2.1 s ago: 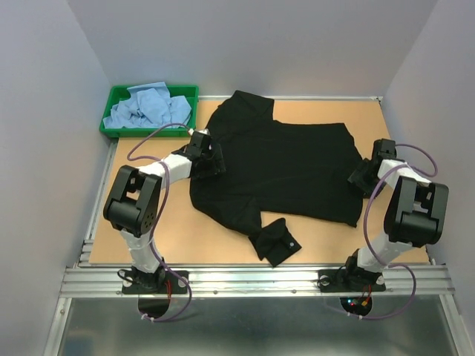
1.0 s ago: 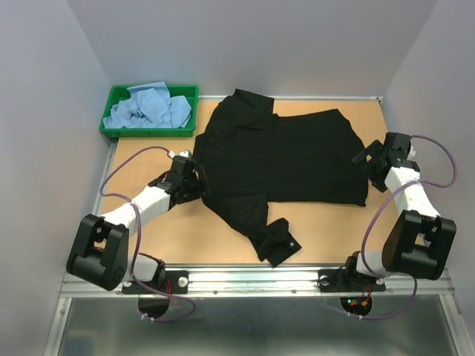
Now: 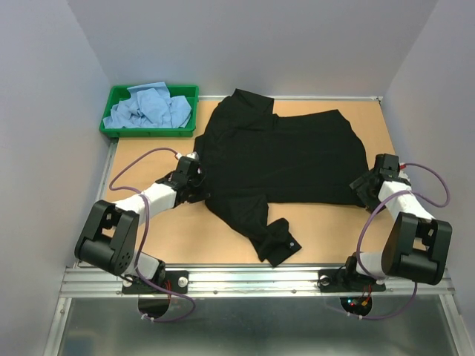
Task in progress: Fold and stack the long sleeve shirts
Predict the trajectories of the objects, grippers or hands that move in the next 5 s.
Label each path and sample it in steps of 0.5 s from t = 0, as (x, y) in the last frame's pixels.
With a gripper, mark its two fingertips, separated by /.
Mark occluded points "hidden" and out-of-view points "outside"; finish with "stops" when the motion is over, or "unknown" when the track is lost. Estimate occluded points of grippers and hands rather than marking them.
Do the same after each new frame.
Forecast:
robot's left gripper: (208, 196)/(208, 196) (207, 196)/(207, 196) (206, 197)/(206, 197) (204, 184)/(204, 184) (206, 180)/(206, 180) (208, 183)/(208, 183) (198, 174)/(216, 169) (190, 174)/(209, 169) (176, 184)/(198, 178) (170, 183)/(193, 177) (170, 181)/(192, 175)
robot's right gripper: (355, 193)/(368, 209) (355, 199)/(365, 211) (359, 206)/(360, 208) (368, 184)/(368, 184) (363, 172)/(363, 172) (359, 169)/(360, 170) (356, 157)/(366, 165) (342, 170)/(355, 178) (266, 209)/(282, 200) (258, 239)/(266, 232) (250, 183)/(250, 183)

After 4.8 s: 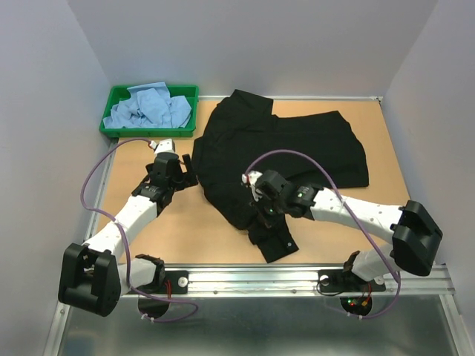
black long sleeve shirt: (272, 159) (273, 152) stops
robot's left gripper: (170, 181)/(192, 176) (170, 182)/(193, 176) (175, 184)/(197, 179) (176, 181)/(198, 176) (175, 172)/(197, 167) (186, 160)/(207, 156) (209, 164)/(226, 160) (212, 179)/(228, 174) (201, 179)/(219, 174) (184, 177)/(204, 170) (187, 189)/(203, 183)
robot's right gripper: (258, 220)/(258, 220) (259, 145)/(259, 145) (264, 134)/(264, 134) (255, 154)/(255, 154) (252, 185)/(252, 185) (260, 198)/(260, 198) (263, 194)/(263, 194) (262, 185)/(262, 185) (259, 175)/(259, 175) (257, 167)/(259, 167) (254, 163)/(271, 156)

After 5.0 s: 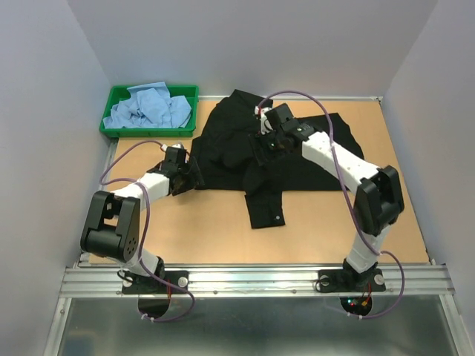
black long sleeve shirt: (272, 153) (272, 153) (272, 153) (272, 152) (268, 154) (261, 158) stops
robot's left gripper: (187, 189)/(203, 183) (197, 183)/(203, 181) (201, 182)/(201, 182) (201, 182)/(201, 182) (197, 190)/(197, 190) (194, 203)/(194, 203) (184, 204)/(200, 198) (196, 177)/(210, 172) (213, 173)/(226, 168) (206, 190)/(218, 183) (197, 190)/(209, 183)
robot's right gripper: (254, 163)/(271, 156) (257, 212)/(270, 200) (250, 233)/(262, 220) (259, 218)/(259, 218) (260, 173)/(260, 173) (265, 123)/(265, 123) (272, 136)/(272, 136) (266, 112)/(266, 112) (245, 98)/(245, 98) (228, 92)/(228, 92) (246, 122)/(246, 122)

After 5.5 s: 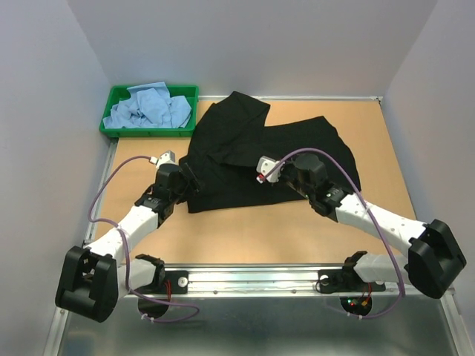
robot's right gripper: (276, 161)/(277, 160) (289, 183)/(303, 165) (270, 172)/(290, 174) (258, 163)/(279, 171) (249, 179)/(268, 179) (263, 179)/(267, 179) (272, 165)/(272, 165) (264, 143)/(264, 143) (280, 141)/(280, 141) (299, 164)/(299, 164) (311, 170)/(311, 170)

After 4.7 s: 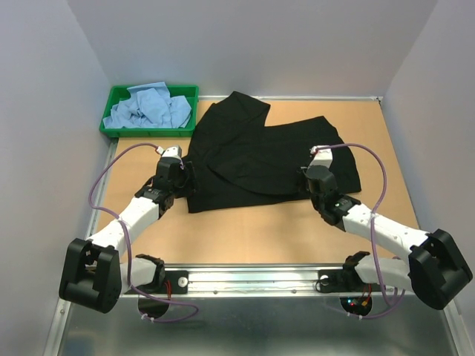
robot's left gripper: (183, 187)/(199, 184) (183, 187)/(199, 184) (182, 186)/(198, 182) (182, 186)/(198, 182) (181, 187)/(196, 182) (183, 188)/(199, 183) (201, 178)/(213, 171) (214, 177)/(224, 164) (222, 180)/(231, 166) (216, 176)/(223, 162) (198, 177)/(203, 162)
robot's right gripper: (306, 174)/(306, 174) (306, 151)/(306, 151) (312, 145)/(312, 145) (328, 165)/(328, 165) (334, 176)/(335, 177) (332, 181)/(344, 188) (308, 158)/(326, 166) (270, 157)/(286, 163) (265, 160)/(280, 166) (269, 171)/(284, 178) (274, 171)/(289, 179)

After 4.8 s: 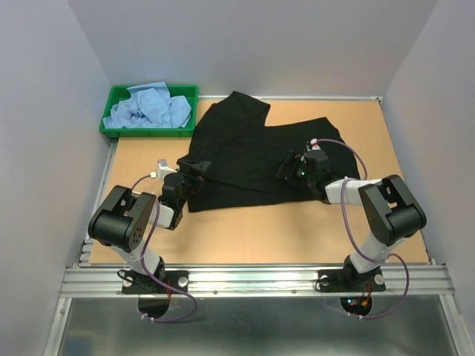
black long sleeve shirt: (263, 159) (265, 160) (266, 160) (266, 160) (265, 160) (265, 160) (265, 161) (266, 161) (270, 176) (275, 193) (275, 193)
robot's left gripper: (204, 176)/(209, 162) (192, 168)/(199, 155) (220, 154)/(226, 150) (223, 174)/(224, 173) (220, 178)/(220, 178) (217, 179)/(217, 179) (200, 179)/(217, 170) (201, 182)/(221, 178) (205, 199)/(225, 195) (197, 190)/(218, 186) (198, 166)/(220, 163)
robot's right gripper: (272, 171)/(287, 178) (278, 171)/(296, 178) (266, 144)/(282, 148) (234, 154)/(248, 157) (212, 169)/(224, 172) (241, 148)/(252, 153) (271, 137)/(288, 140) (297, 173)/(315, 175) (305, 200)/(325, 204) (311, 197)/(333, 203) (302, 180)/(326, 184)

